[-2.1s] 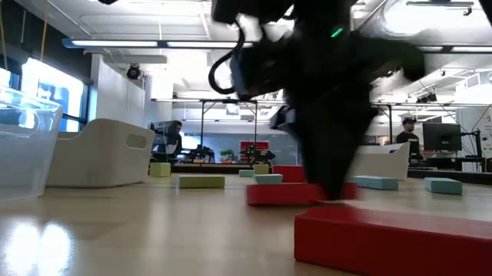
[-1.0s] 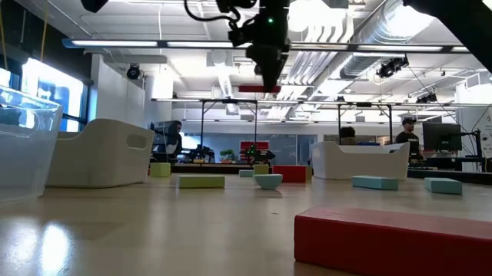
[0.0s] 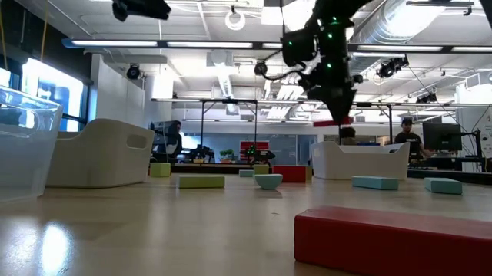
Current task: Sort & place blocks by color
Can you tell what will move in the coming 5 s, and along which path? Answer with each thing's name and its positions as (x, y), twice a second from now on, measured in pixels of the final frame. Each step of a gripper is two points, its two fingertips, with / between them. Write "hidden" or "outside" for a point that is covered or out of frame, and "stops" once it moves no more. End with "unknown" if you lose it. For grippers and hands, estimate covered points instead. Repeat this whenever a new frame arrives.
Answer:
flat red block: (333, 122) (352, 145) hidden hidden hidden hidden hidden hidden hidden hidden hidden
green cube block: (160, 169) (160, 169) (160, 169) (160, 169) (160, 169) (160, 169) (166, 155) (177, 132) (188, 108) (201, 70) (214, 25)
robot's left gripper: (168, 19)/(170, 13) (178, 61)/(181, 59) (177, 95)/(185, 91) (168, 125)/(179, 121) (156, 150)/(168, 149) (149, 167)/(162, 167) (152, 170)/(162, 171) (160, 168)/(165, 167) (180, 130)/(184, 124) (203, 70)/(205, 59) (215, 30)/(214, 17)
robot's right gripper: (339, 125)/(342, 123) (350, 149)/(354, 147) (348, 151)/(355, 148) (348, 150)/(354, 148) (347, 151)/(353, 148) (344, 151)/(350, 148) (344, 151)/(350, 148) (341, 151)/(348, 150) (329, 134)/(337, 136) (284, 72)/(291, 81) (252, 28)/(258, 41)

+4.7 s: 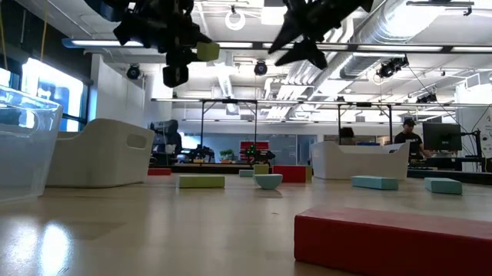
green cube block: (208, 51) (219, 8) (228, 4) (222, 13) (165, 30) (68, 40) hidden hidden hidden hidden hidden
robot's left gripper: (208, 57)/(209, 45) (221, 16)/(219, 3) (233, 9)/outside (227, 16)/(227, 2) (174, 40)/(178, 25) (43, 47)/(44, 32) outside outside outside (119, 67)/(127, 54) (180, 69)/(190, 62)
robot's right gripper: (268, 55)/(274, 65) (245, 11)/(252, 23) outside/(248, 3) (246, 5)/(252, 7) (251, 22)/(258, 23) (257, 35)/(265, 35) (262, 46)/(270, 48) (267, 55)/(274, 57) (272, 65)/(277, 69) (280, 95)/(283, 100) (285, 120)/(287, 124)

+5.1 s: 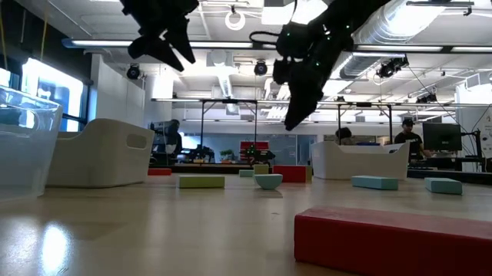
thick red block: (289, 174) (289, 174) (288, 174) (285, 165) (290, 132) (312, 110) (345, 131) hidden hidden hidden hidden
robot's left gripper: (183, 70)/(193, 63) (188, 71)/(195, 65) (187, 73)/(194, 68) (185, 75)/(191, 71) (182, 77)/(187, 75) (180, 85)/(185, 85) (191, 90)/(196, 89) (195, 90)/(199, 87) (203, 85)/(205, 81) (206, 81)/(208, 73) (210, 80)/(213, 67)
robot's right gripper: (286, 126)/(287, 130) (290, 163)/(289, 163) (294, 179)/(294, 178) (293, 177)/(294, 178) (285, 134)/(289, 136) (317, 102)/(323, 100) (349, 133)/(356, 132) (356, 151)/(363, 150) (353, 153)/(368, 150) (345, 147)/(361, 144) (325, 130)/(341, 131)

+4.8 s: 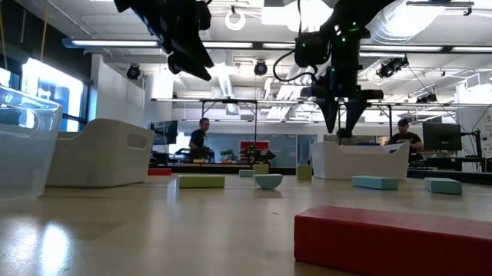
long green block: (201, 182) (201, 182) (201, 182) (201, 182) (203, 181) (194, 169) (137, 109) (67, 57) hidden hidden hidden
robot's left gripper: (209, 78)/(211, 67) (208, 96)/(213, 82) (201, 138)/(206, 130) (190, 178)/(194, 177) (192, 184)/(195, 185) (194, 180)/(195, 180) (175, 113)/(175, 108) (60, 66)/(53, 57) outside outside outside
robot's right gripper: (331, 134)/(347, 134) (317, 128)/(333, 129) (309, 124)/(325, 127) (308, 123)/(324, 125) (308, 123)/(324, 125) (308, 123)/(324, 125) (307, 120)/(322, 123) (292, 106)/(303, 115) (272, 87)/(279, 101) (272, 86)/(277, 99) (272, 86)/(270, 98)

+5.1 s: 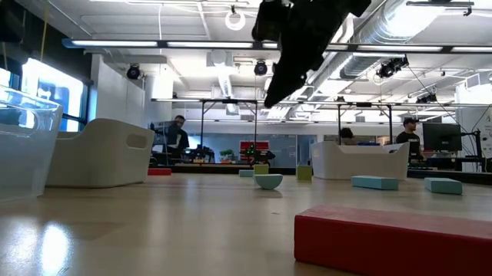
light blue half-round block: (268, 181) (268, 181) (268, 181) (264, 173) (261, 165) (247, 139) (230, 99) (232, 86) (236, 87) (229, 79) (227, 77)
robot's left gripper: outside outside (97, 21)/outside (127, 34)/(126, 16) (146, 40)/(147, 26) (160, 60)/(166, 51) (183, 63)/(191, 53) (210, 81)/(217, 68) (220, 92)/(227, 79) (222, 90)/(228, 77) (226, 84)/(229, 78)
robot's right gripper: (270, 95)/(267, 105) (267, 138)/(264, 143) (272, 173)/(269, 174) (273, 188)/(270, 186) (271, 186)/(270, 186) (247, 146)/(249, 148) (219, 93)/(223, 94) (229, 91)/(233, 91) (233, 93)/(237, 92) (224, 85)/(228, 84) (222, 82)/(227, 81)

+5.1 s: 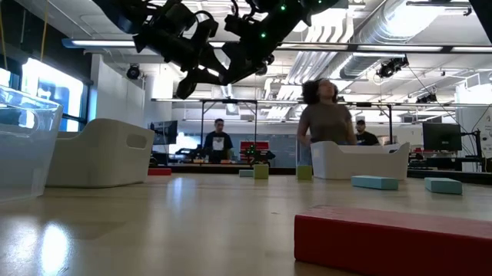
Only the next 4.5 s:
light blue half-round block: (228, 77) (224, 79) (201, 82) (151, 78) hidden hidden hidden hidden hidden hidden
robot's left gripper: (227, 83)/(230, 78) (228, 82)/(230, 79) (207, 84)/(209, 81) (137, 87)/(138, 85) (94, 122)/(93, 121) (84, 128)/(83, 123) (105, 110)/(105, 104) (137, 78)/(138, 74) (141, 77)/(142, 73) (141, 78)/(142, 74)
robot's right gripper: (223, 82)/(227, 81) (222, 83)/(229, 82) (223, 82)/(232, 82) (225, 84)/(235, 85) (236, 98)/(246, 102) (244, 105)/(253, 109) (251, 109)/(257, 113) (252, 130)/(253, 132) (261, 158)/(262, 159) (264, 165)/(264, 165)

